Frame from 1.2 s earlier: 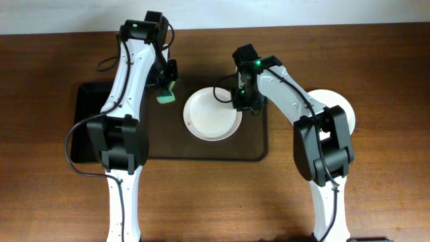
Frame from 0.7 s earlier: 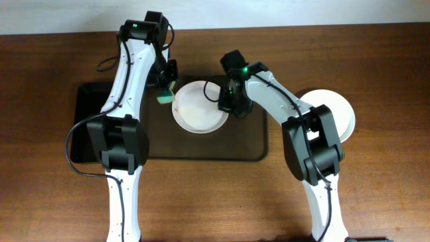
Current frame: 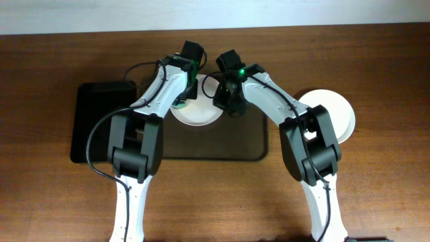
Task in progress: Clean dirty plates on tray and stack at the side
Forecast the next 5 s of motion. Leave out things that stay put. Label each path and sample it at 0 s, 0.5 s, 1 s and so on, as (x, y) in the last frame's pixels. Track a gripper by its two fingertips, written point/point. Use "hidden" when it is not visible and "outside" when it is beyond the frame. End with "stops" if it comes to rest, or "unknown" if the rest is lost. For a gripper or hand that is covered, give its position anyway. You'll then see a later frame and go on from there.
white plate: (197, 100) (220, 85) (243, 70) (252, 63) (251, 61) (253, 93) (318, 109) (325, 115) stops
green sponge: (180, 98) (172, 95) (163, 92) (163, 92) (167, 95) (168, 95) (168, 95) (168, 95) (150, 100) (101, 113) (110, 125)
robot's left gripper: (179, 94)/(179, 94) (170, 78)/(170, 78) (158, 74)/(158, 74) (167, 90)/(167, 90) (170, 90)/(170, 90) (170, 91)/(170, 91) (170, 91)/(170, 91) (170, 91)/(170, 91) (165, 94)/(165, 94) (102, 110)/(102, 110) (91, 105)/(123, 95)
robot's right gripper: (224, 108)/(224, 108) (222, 108)/(222, 108) (259, 95)/(260, 95) (269, 65)/(269, 65) (269, 65)/(269, 65) (272, 102)/(272, 102) (367, 106)/(367, 106) (349, 133)/(354, 137) (310, 114)/(328, 123) (252, 103)/(276, 104) (255, 103)/(278, 104)

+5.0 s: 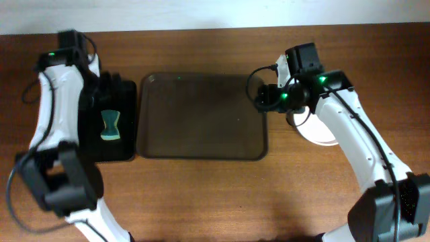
robot's left gripper: (91, 105)/(123, 95) (85, 82)/(118, 71) (85, 82)/(119, 71) (86, 82)/(119, 71) (86, 82)/(119, 71) (86, 82)/(119, 71) (59, 75)/(99, 65) (87, 144)/(127, 139) (97, 155)/(135, 153) stops
robot's right gripper: (255, 103)/(278, 104) (332, 92)/(383, 95) (333, 87)/(381, 92) (320, 136)/(356, 140) (307, 142)/(341, 143) (302, 145)/(335, 146) stops

